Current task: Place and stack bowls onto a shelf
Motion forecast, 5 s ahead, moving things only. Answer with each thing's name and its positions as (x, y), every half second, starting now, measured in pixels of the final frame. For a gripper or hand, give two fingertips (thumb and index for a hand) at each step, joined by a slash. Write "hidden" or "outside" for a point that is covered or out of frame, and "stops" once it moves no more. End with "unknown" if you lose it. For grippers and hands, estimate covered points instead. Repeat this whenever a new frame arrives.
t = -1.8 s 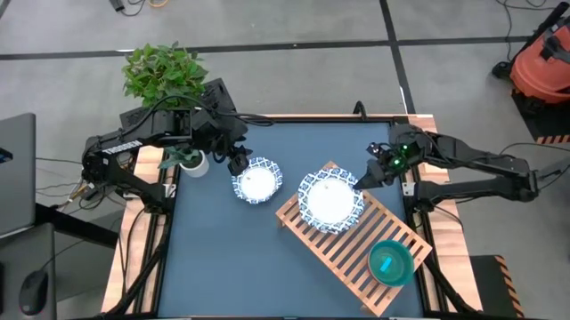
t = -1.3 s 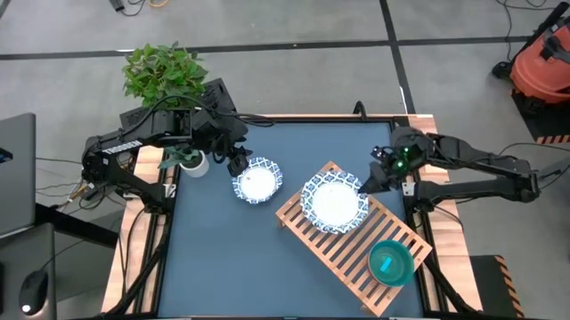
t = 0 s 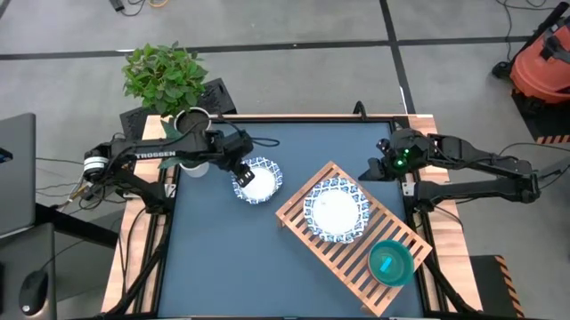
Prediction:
blue-and-white patterned bowl: (257, 180) (257, 180) (257, 179) (258, 179) (260, 180) (263, 178) (269, 160) (274, 142) (291, 116) (305, 98) (311, 94)
robot's left gripper: (241, 163)/(247, 170) (241, 161)/(248, 169) (243, 171)/(250, 178) (239, 162)/(247, 169) (238, 174)/(245, 179) (244, 179)/(244, 179) (244, 169)/(244, 169) (253, 142)/(253, 142) (259, 106)/(259, 106) (279, 92)/(279, 92) (287, 88)/(287, 88)
robot's right gripper: (358, 179)/(363, 180) (358, 179)/(362, 179) (358, 179)/(362, 179) (358, 178)/(362, 178) (358, 178)/(362, 178) (358, 177)/(363, 176) (370, 177)/(374, 176) (372, 173)/(377, 172) (367, 154)/(371, 152) (362, 116)/(362, 109) (336, 107)/(339, 99)

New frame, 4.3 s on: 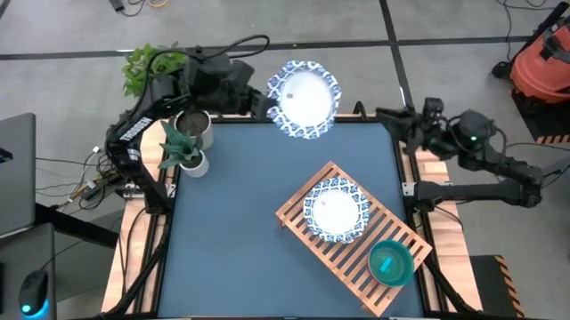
blue-and-white patterned bowl: (303, 100) (309, 96) (315, 92) (325, 94) (342, 104) (346, 162) (345, 188) (344, 196) (340, 204) (338, 207) (337, 209)
robot's left gripper: (275, 101)/(275, 101) (284, 87)/(284, 87) (290, 90)/(290, 90) (292, 93)/(294, 95) (273, 94)/(283, 107) (249, 95)/(258, 110) (242, 103)/(250, 118) stops
robot's right gripper: (375, 116)/(375, 111) (343, 111)/(345, 102) (336, 99)/(341, 93) (341, 94)/(342, 94) (360, 95)/(360, 95) (362, 162)/(362, 162) (359, 191)/(359, 191) (364, 193)/(364, 193) (361, 195)/(362, 195) (359, 199)/(361, 199) (355, 198)/(361, 195)

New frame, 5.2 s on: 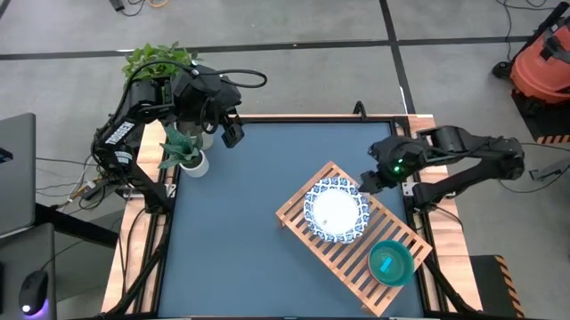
robot's left gripper: (242, 104)/(250, 119) (242, 104)/(249, 120) (251, 101)/(252, 120) (221, 117)/(223, 134) (214, 142)/(216, 156) (210, 156)/(211, 167) (212, 161)/(212, 172) (213, 169)/(215, 178) (211, 161)/(214, 172) (217, 170)/(218, 183) (220, 165)/(221, 178)
robot's right gripper: (358, 192)/(364, 190) (359, 173)/(360, 166) (374, 160)/(372, 151) (427, 146)/(424, 137) (431, 152)/(427, 143) (397, 167)/(395, 159) (371, 176)/(370, 168) (364, 178)/(363, 171) (356, 186)/(356, 179) stops

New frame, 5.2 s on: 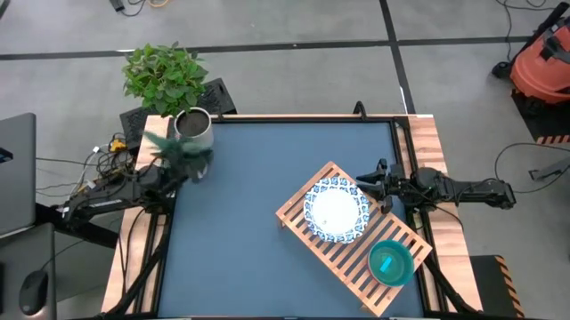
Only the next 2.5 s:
human hand: outside outside (20, 318)/(27, 298) (18, 314)/(24, 285) stops
robot's left gripper: (214, 153)/(217, 158) (218, 158)/(223, 169) stops

